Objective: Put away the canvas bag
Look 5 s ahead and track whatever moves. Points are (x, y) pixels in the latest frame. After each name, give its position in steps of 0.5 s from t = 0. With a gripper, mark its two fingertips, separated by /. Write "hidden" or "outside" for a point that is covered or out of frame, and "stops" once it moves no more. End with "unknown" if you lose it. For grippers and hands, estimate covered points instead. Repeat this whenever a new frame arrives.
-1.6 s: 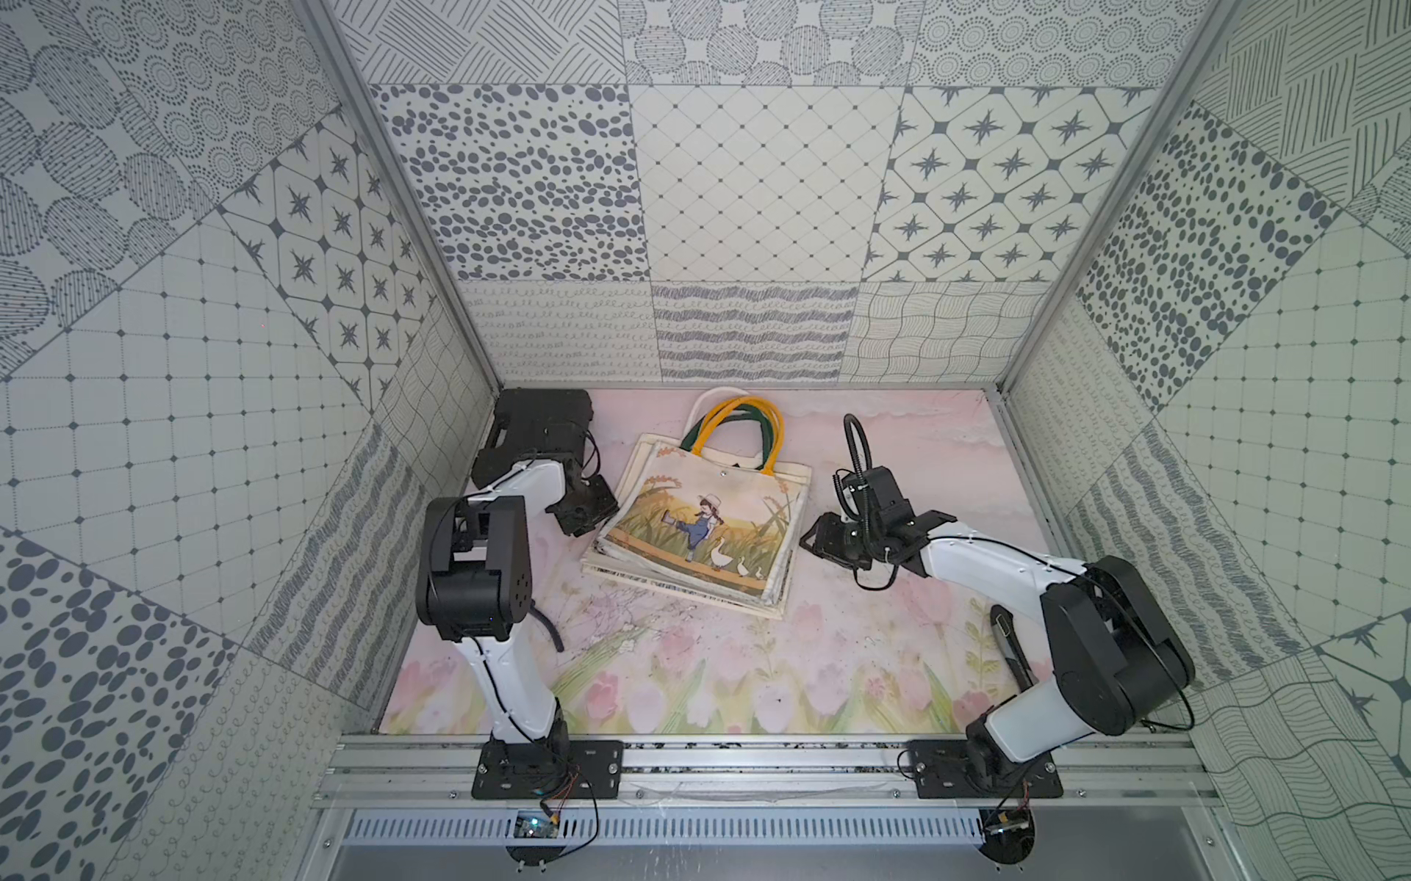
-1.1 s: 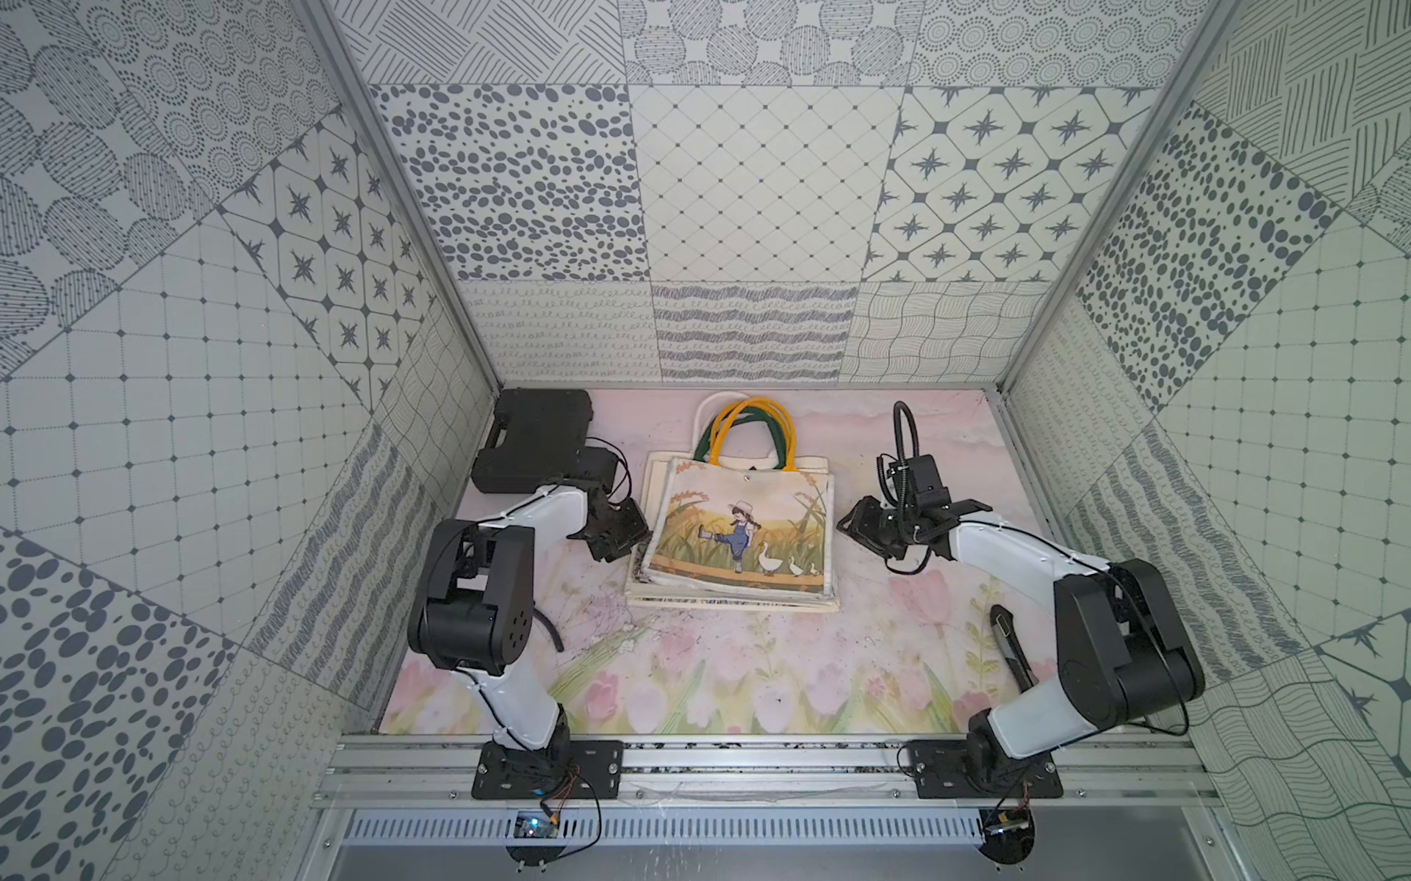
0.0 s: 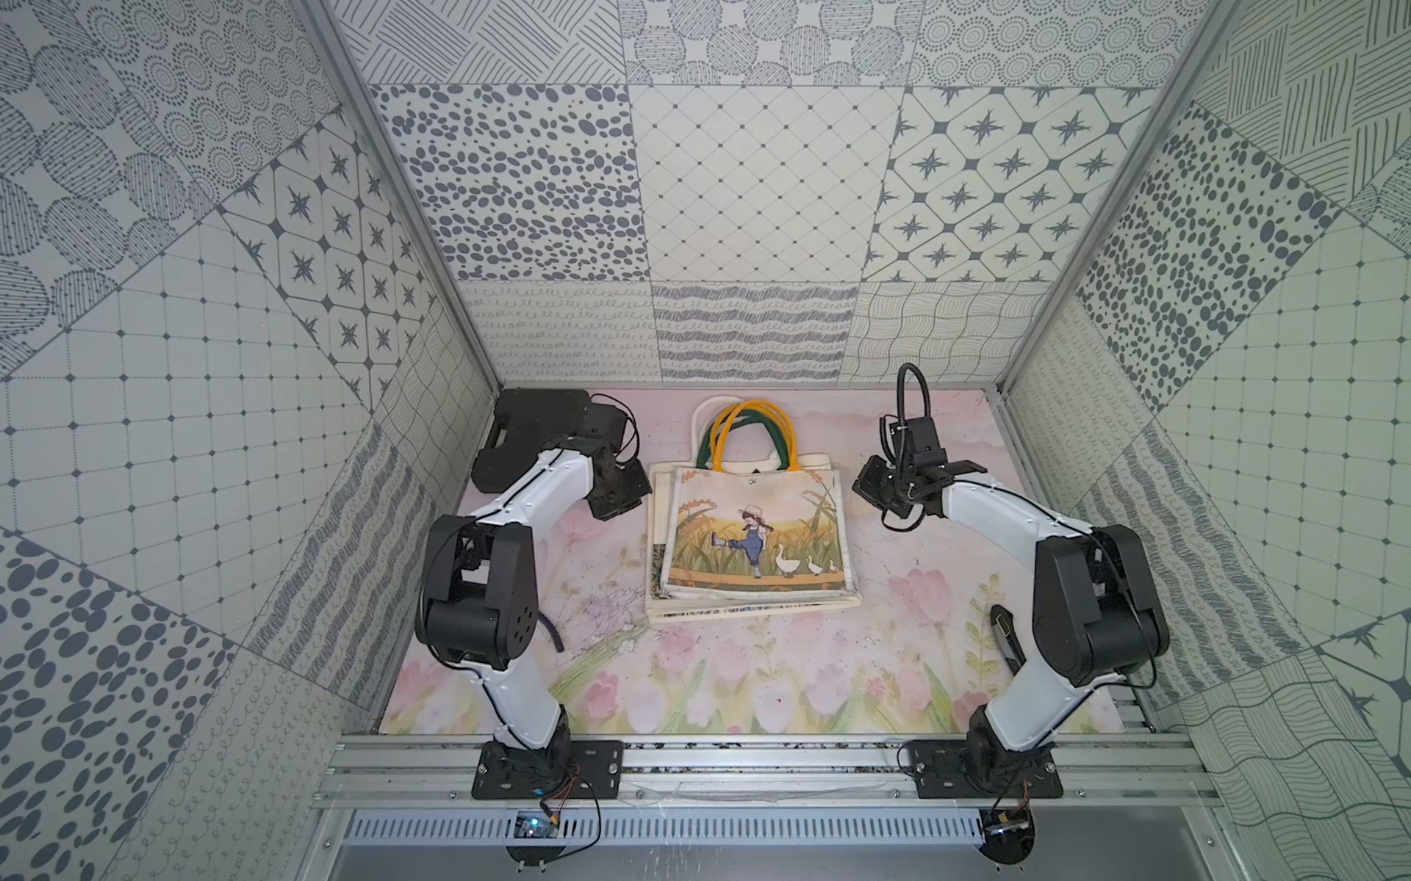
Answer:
robot's left gripper: (638, 504)/(640, 503) (634, 517)/(637, 516) (638, 525)/(641, 524) (638, 527)/(641, 525) (627, 525)/(629, 525) (632, 523)/(634, 522) (636, 517)/(637, 516) (648, 506)/(650, 505) (639, 547)/(650, 542) (641, 578)/(664, 566) (704, 528)/(705, 528)
robot's right gripper: (859, 488)/(859, 488) (843, 498)/(843, 498) (830, 486)/(830, 486) (819, 488)/(819, 488) (818, 488)/(818, 488) (812, 485)/(812, 485) (812, 486)/(815, 487) (868, 493)/(873, 496) (848, 542)/(864, 549) (838, 562)/(853, 571) (813, 534)/(813, 534)

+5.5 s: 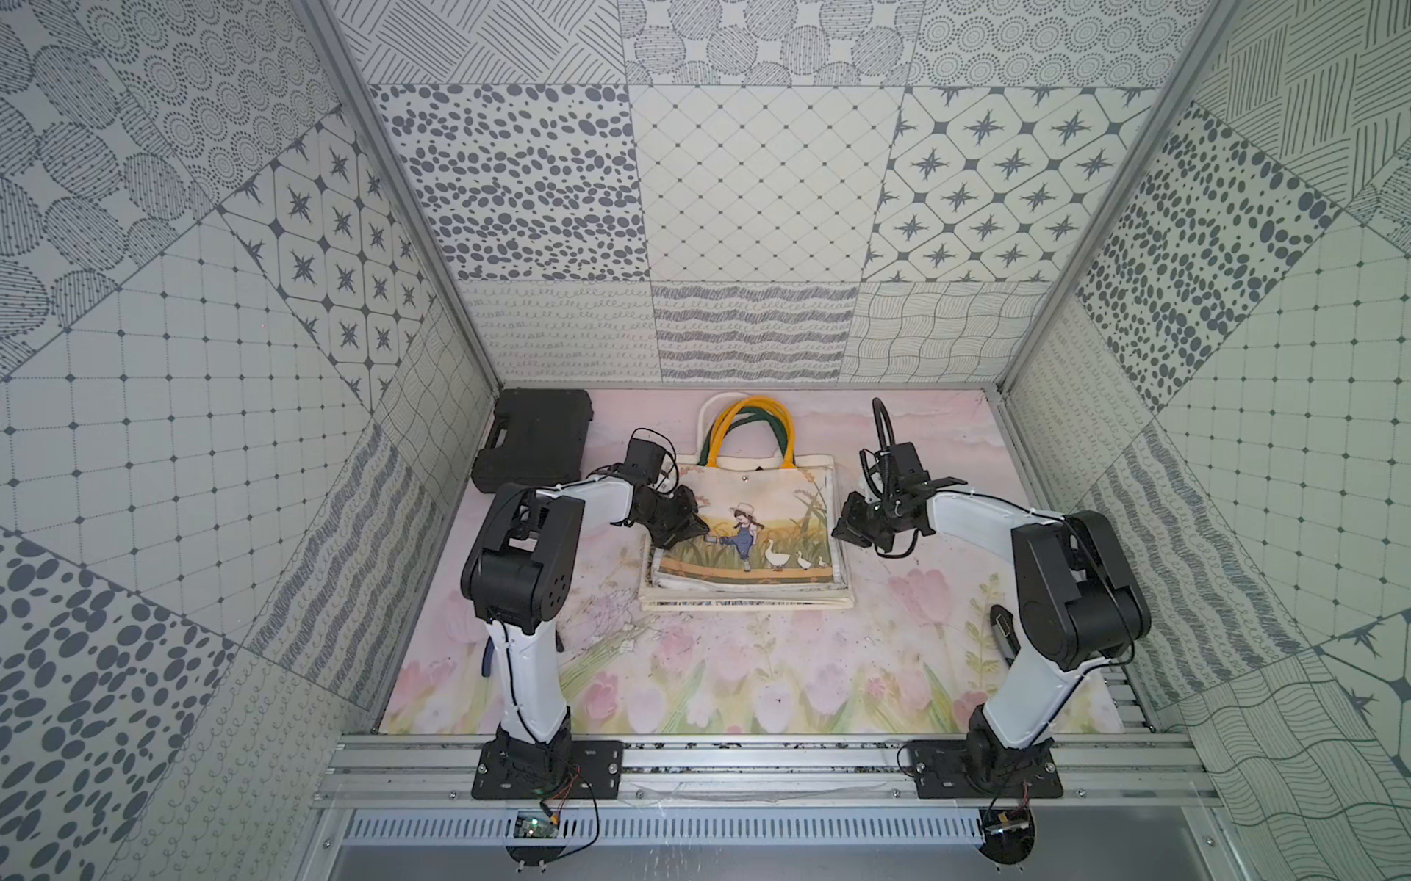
robot's left gripper: (707, 532)/(708, 531) (724, 530)/(725, 529) (724, 553)/(725, 552) (696, 542)/(697, 541) (720, 462)/(721, 462) (730, 479)/(731, 478) (696, 500)/(697, 499) (681, 504)/(681, 503) (654, 512)/(666, 503) (630, 560)/(649, 547) (636, 549)/(653, 536)
robot's right gripper: (832, 534)/(832, 534) (772, 528)/(772, 528) (814, 546)/(816, 548) (848, 554)/(851, 556) (805, 475)/(807, 476) (767, 483)/(768, 484) (797, 479)/(798, 479) (828, 485)/(829, 485) (864, 506)/(870, 508) (862, 540)/(868, 542) (843, 536)/(848, 539)

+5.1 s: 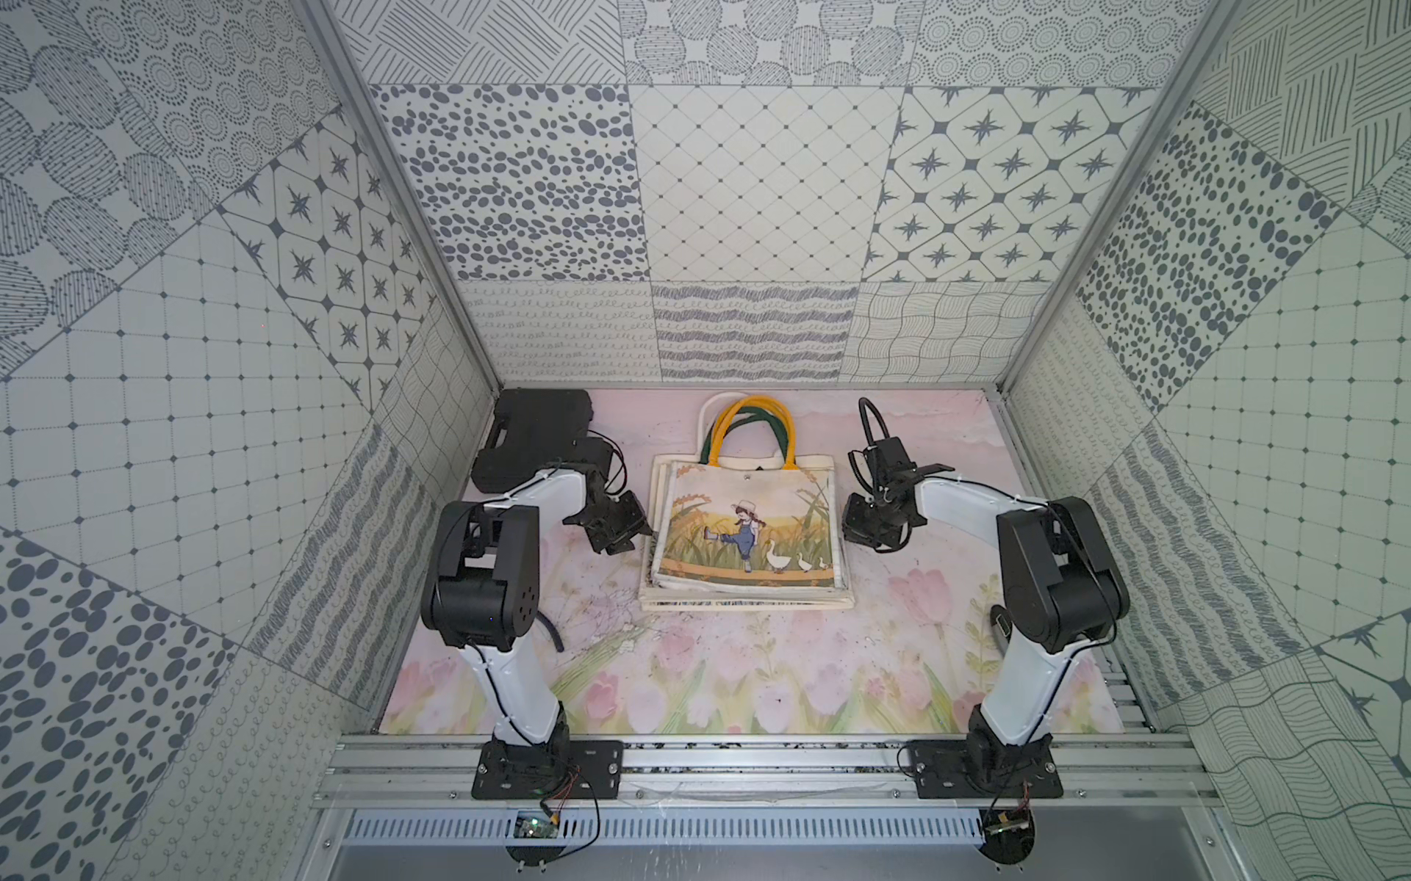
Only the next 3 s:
robot's left gripper: (637, 547)/(654, 534) (605, 511)/(649, 484) (578, 520)/(629, 508) (561, 515)/(616, 513) stops
robot's right gripper: (844, 536)/(849, 538) (879, 455)/(929, 471) (894, 500)/(947, 497) stops

